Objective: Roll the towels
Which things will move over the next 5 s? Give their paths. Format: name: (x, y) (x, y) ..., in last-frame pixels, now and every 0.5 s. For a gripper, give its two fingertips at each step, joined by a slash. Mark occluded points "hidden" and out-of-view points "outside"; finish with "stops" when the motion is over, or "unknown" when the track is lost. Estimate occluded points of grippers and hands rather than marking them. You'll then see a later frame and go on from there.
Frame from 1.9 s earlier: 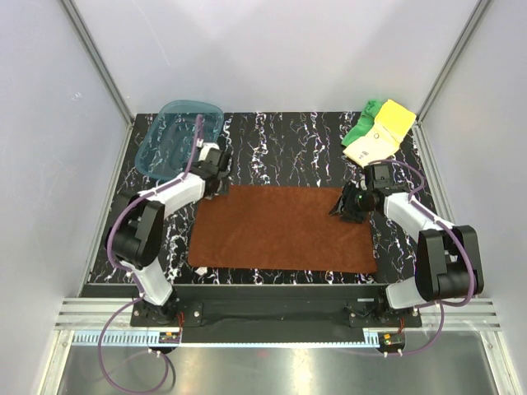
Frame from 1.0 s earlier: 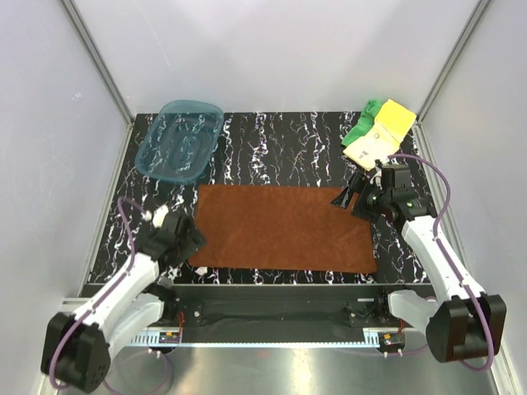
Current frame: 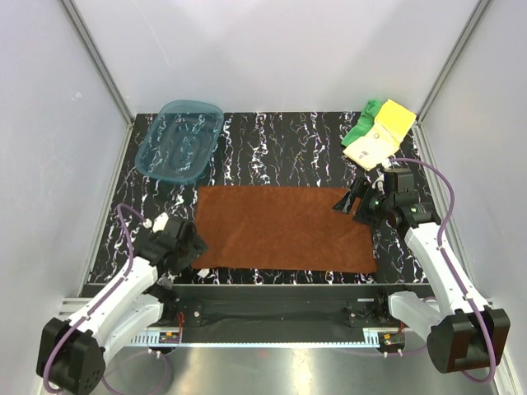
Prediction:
robot's left gripper: (187, 263)/(205, 249) (191, 268)/(206, 257) (193, 264)/(194, 263) (195, 259)/(195, 259) (200, 250)/(200, 250) (205, 244)/(205, 244) (205, 243)/(205, 243) (201, 224)/(201, 224) (185, 226)/(185, 226) (181, 227)/(181, 227) (180, 226)/(180, 226)
robot's right gripper: (333, 207)/(352, 217) (334, 208)/(352, 218) (336, 209)/(354, 218) (347, 225)/(367, 242) (354, 245)/(371, 265) (354, 257)/(366, 272) (357, 256)/(367, 268) (355, 250)/(368, 263) (353, 252)/(366, 266) (351, 259)/(362, 271) (343, 267)/(354, 278)

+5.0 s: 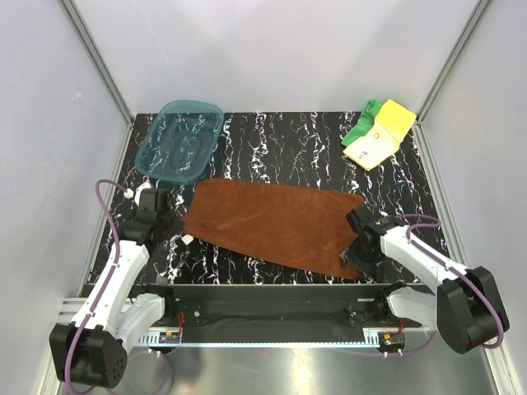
brown towel: (278, 225) (278, 225) (278, 225) (278, 225) (278, 225) (278, 224) (276, 219) (276, 211) (277, 206) stops
robot's left gripper: (180, 226)/(180, 226) (180, 226)/(180, 226) (180, 227)/(180, 227) (181, 226)/(181, 226) (182, 226)/(182, 226) (182, 225)/(182, 225) (183, 226)/(183, 226) (187, 201)/(187, 201) (192, 186)/(192, 186) (194, 179)/(194, 179) (179, 178)/(202, 163)
robot's right gripper: (343, 267)/(354, 278) (343, 271)/(352, 280) (345, 272)/(349, 277) (343, 272)/(350, 280) (344, 273)/(347, 275) (347, 270)/(347, 270) (351, 253)/(351, 253) (348, 225)/(348, 225) (350, 196)/(350, 196) (352, 194)/(352, 194) (345, 165)/(366, 179)

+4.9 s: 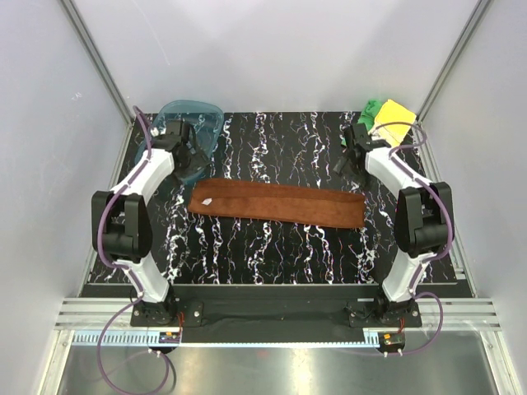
brown towel: (277, 203) (277, 203) (277, 203) (277, 203) (277, 203) (277, 203) (277, 203) (276, 207) (276, 203) (280, 190) (281, 223)
robot's left gripper: (182, 182)/(205, 168) (170, 201)/(193, 186) (182, 216)/(202, 201) (186, 217)/(204, 204) (187, 217)/(203, 205) (186, 219)/(198, 210) (191, 208)/(191, 208) (189, 211)/(189, 211) (179, 197)/(179, 197) (183, 172)/(183, 172) (189, 218)/(189, 218)
robot's right gripper: (343, 175)/(363, 188) (352, 190)/(373, 204) (352, 214)/(368, 228) (352, 224)/(363, 234) (358, 227)/(362, 230) (359, 227)/(360, 229) (360, 228)/(360, 228) (363, 226)/(363, 226) (373, 200)/(373, 200) (381, 173)/(381, 173) (368, 237)/(368, 237)

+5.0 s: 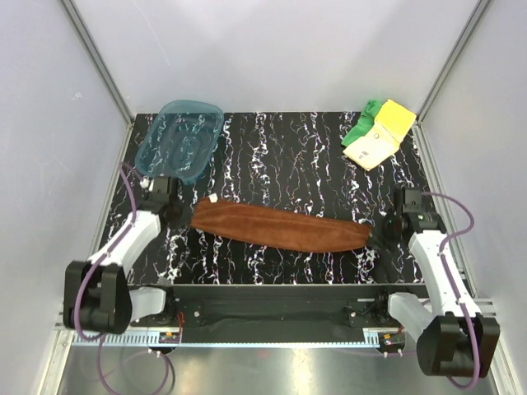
brown towel: (281, 228) (280, 229) (280, 230) (280, 230) (280, 230) (280, 230) (280, 230) (283, 228) (302, 205) (314, 191) (318, 190)
robot's left gripper: (188, 221)/(188, 221) (174, 229)/(195, 214) (175, 223)/(194, 208) (160, 224)/(182, 210) (155, 223)/(180, 210) (155, 223)/(180, 210) (155, 222)/(180, 210) (155, 221)/(180, 209) (156, 222)/(181, 210) (157, 222)/(182, 210) (160, 222)/(185, 211)
robot's right gripper: (367, 241)/(367, 241) (353, 231)/(369, 251) (293, 204)/(312, 211) (224, 175)/(237, 173) (208, 199)/(219, 196) (202, 205)/(211, 201) (207, 205)/(207, 205) (218, 199)/(218, 199) (273, 145)/(273, 145) (301, 116)/(301, 116) (310, 117)/(327, 128)

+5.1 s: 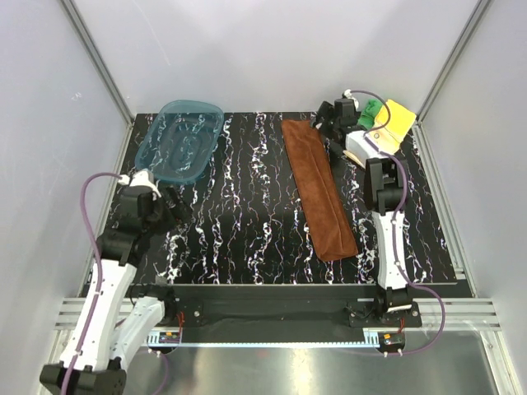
brown towel: (319, 191) (319, 191) (319, 191) (319, 191) (314, 193) (302, 198) (296, 200) stops
robot's left gripper: (168, 221)/(192, 210) (245, 221)/(267, 217) (295, 216)/(315, 212) (309, 215)/(319, 213) (301, 219)/(301, 219) (266, 228)/(288, 222) (244, 243)/(264, 238) (241, 256)/(260, 252) (241, 256)/(260, 252) (255, 256)/(274, 253) (264, 253)/(281, 250)
robot's right gripper: (310, 122)/(328, 132) (347, 119)/(369, 130) (354, 177)/(373, 188) (355, 183)/(375, 195) (351, 192)/(369, 202) (331, 226)/(345, 236) (304, 264)/(314, 268) (309, 262)/(316, 265) (306, 263)/(313, 266) (313, 264)/(320, 268) (307, 263)/(314, 266)

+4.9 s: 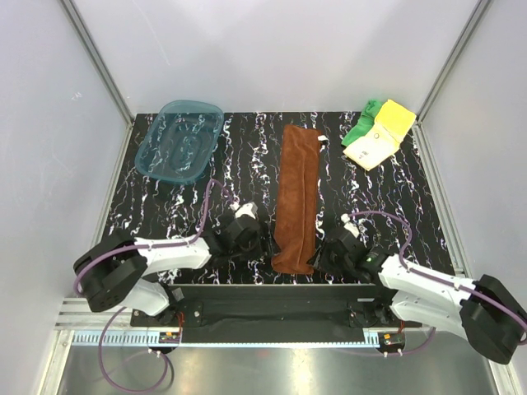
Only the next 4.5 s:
robot's left gripper: (262, 253)/(280, 250) (273, 262)/(280, 261) (268, 264)/(283, 262) (253, 266)/(274, 264) (251, 265)/(273, 265) (259, 262)/(280, 265) stops
robot's right gripper: (307, 262)/(314, 266) (311, 267)/(311, 267) (316, 270)/(316, 270) (313, 250)/(313, 250) (321, 236)/(321, 236) (322, 229)/(323, 230) (313, 219)/(329, 233) (319, 234)/(337, 248) (304, 250)/(317, 259) (312, 259)/(313, 259)

